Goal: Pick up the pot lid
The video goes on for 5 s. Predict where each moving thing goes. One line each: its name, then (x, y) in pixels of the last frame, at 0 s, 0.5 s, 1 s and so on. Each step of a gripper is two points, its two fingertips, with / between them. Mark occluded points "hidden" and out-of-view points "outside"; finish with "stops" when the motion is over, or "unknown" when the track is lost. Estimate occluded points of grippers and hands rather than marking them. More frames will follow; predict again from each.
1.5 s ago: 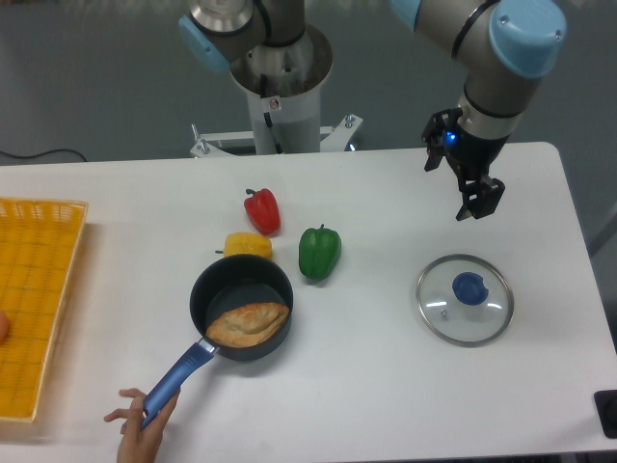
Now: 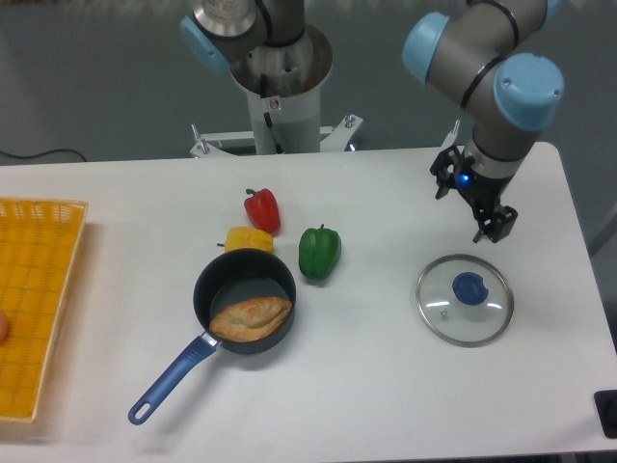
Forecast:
gripper: (475, 237)/(442, 197) (488, 266)/(449, 229) (490, 296)/(456, 256) (487, 305)/(453, 266) (492, 300)/(455, 263) (488, 300)/(452, 263) (486, 307)/(453, 268) (487, 310)/(454, 271) stops

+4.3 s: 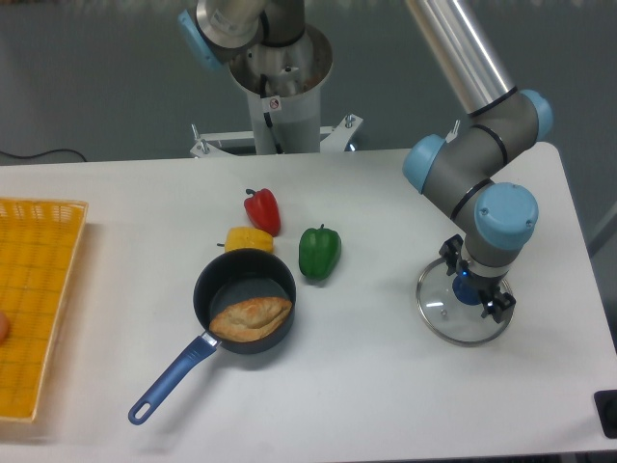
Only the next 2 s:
gripper: (486, 313)/(453, 274) (485, 313)/(453, 274) (486, 311)/(459, 278) (482, 308)/(461, 283) (481, 301)/(460, 276)

